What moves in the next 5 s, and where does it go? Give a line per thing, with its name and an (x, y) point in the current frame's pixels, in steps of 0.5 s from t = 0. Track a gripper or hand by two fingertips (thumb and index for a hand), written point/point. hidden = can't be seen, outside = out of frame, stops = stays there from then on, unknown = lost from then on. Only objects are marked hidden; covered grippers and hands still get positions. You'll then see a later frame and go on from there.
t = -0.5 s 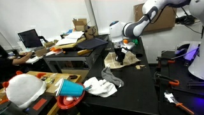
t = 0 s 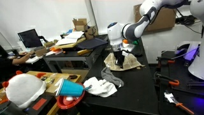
beige checked towel: (123, 62) (123, 63) (123, 64) (123, 64) (123, 64) (123, 64) (122, 62) (117, 60) stops
hand on the right: outside outside outside outside (193, 24)/(191, 27) (193, 28)/(191, 30) (187, 27)/(185, 29) (185, 27)/(182, 30) outside outside outside
gripper: (122, 69)/(122, 69) (124, 73)/(124, 73) (126, 71)/(126, 71) (120, 60)/(120, 60) (116, 56)/(116, 56) (114, 58)/(114, 58) (112, 57)/(112, 57) (111, 55)/(111, 55) (110, 53)/(109, 53) (114, 45)/(111, 47) (118, 30)/(115, 34)

